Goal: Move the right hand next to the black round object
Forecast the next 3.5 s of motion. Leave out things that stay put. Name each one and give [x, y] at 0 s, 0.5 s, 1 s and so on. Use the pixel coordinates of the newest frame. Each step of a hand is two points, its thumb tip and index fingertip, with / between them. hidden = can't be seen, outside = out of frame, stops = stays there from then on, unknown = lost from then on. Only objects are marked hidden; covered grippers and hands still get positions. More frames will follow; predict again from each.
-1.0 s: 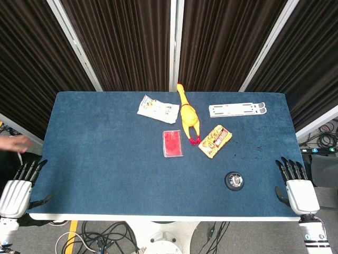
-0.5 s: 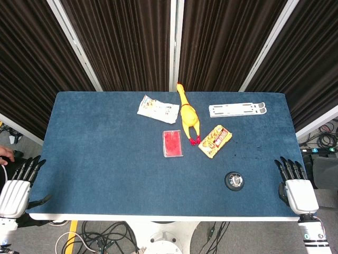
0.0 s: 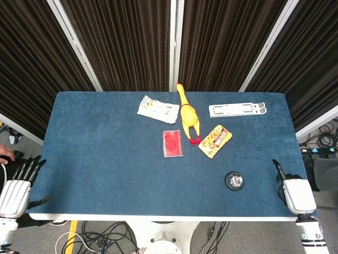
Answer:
right robot hand: [281, 185]/[274, 160] [266, 194]/[257, 171] [250, 198]/[238, 177] [249, 199]/[237, 179] [249, 199]/[237, 178] [251, 199]/[239, 177] stops

